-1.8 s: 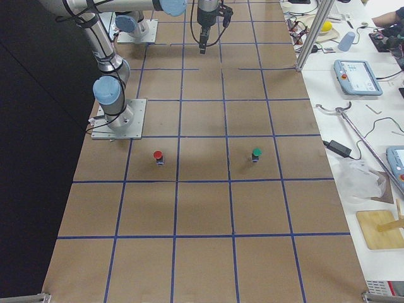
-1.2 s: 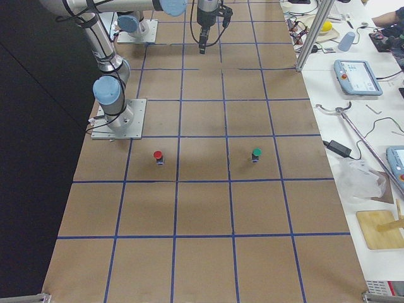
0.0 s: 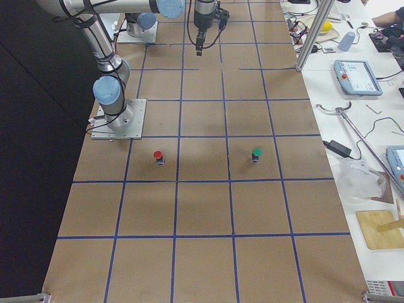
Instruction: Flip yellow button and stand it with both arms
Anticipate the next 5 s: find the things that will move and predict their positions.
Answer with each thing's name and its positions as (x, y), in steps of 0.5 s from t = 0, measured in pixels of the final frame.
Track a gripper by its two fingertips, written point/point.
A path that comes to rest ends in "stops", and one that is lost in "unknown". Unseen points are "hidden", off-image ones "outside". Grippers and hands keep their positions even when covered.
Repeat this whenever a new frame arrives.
robot's left gripper: outside/(207, 3) (210, 3)/(204, 8) (208, 6)/(200, 10) (206, 7)/(202, 10) (211, 12)/(207, 13) (211, 27)/(209, 25) (213, 33)/(211, 27) (212, 34)/(210, 26) (212, 32)/(209, 24) (214, 26)/(211, 17) (215, 21)/(212, 13)
robot's right gripper: (202, 42)/(199, 55) (202, 42)/(199, 55) (202, 42)/(199, 55) (202, 42)/(199, 55) (202, 42)/(199, 55) (205, 45)/(201, 58) (211, 48)/(204, 62) (216, 40)/(205, 55) (221, 27)/(208, 42) (223, 19)/(208, 33) (224, 14)/(209, 27)

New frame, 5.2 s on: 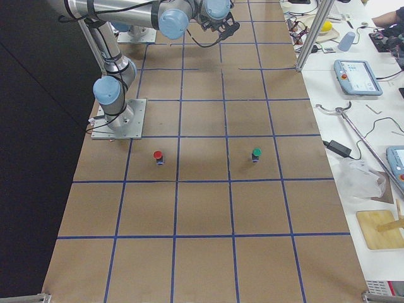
yellow push button: hidden hidden hidden hidden hidden hidden hidden (210, 80) (211, 104) (212, 133) hidden
robot's left gripper: (214, 21)/(211, 13) (214, 21)/(210, 12) (213, 20)/(210, 11) (213, 19)/(208, 8) (212, 23)/(203, 4) (221, 22)/(209, 12) (224, 10)/(216, 10) outside outside outside outside
robot's right gripper: (225, 13)/(209, 25) (225, 12)/(210, 24) (221, 14)/(213, 21) (220, 15)/(214, 20) (223, 14)/(217, 19) (227, 24)/(221, 30) (223, 46)/(219, 53) (215, 71)/(216, 78) (215, 96)/(218, 103) (215, 129)/(220, 134) (215, 141)/(221, 145)

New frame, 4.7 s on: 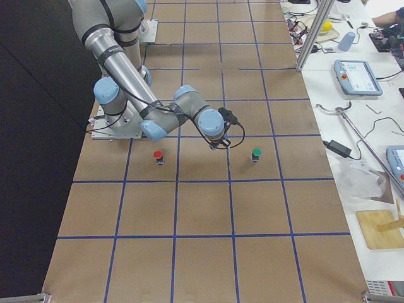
yellow push button: (213, 144) hidden hidden hidden (214, 156) stops
robot's right gripper: (215, 136)/(220, 141) (214, 144)/(220, 147) (211, 148)/(218, 151) (210, 148)/(217, 151) (206, 146)/(220, 153) (207, 139)/(223, 150) (210, 108)/(220, 125) (215, 70)/(215, 88) (210, 49)/(204, 61) (203, 45)/(196, 56) (203, 45)/(197, 56)

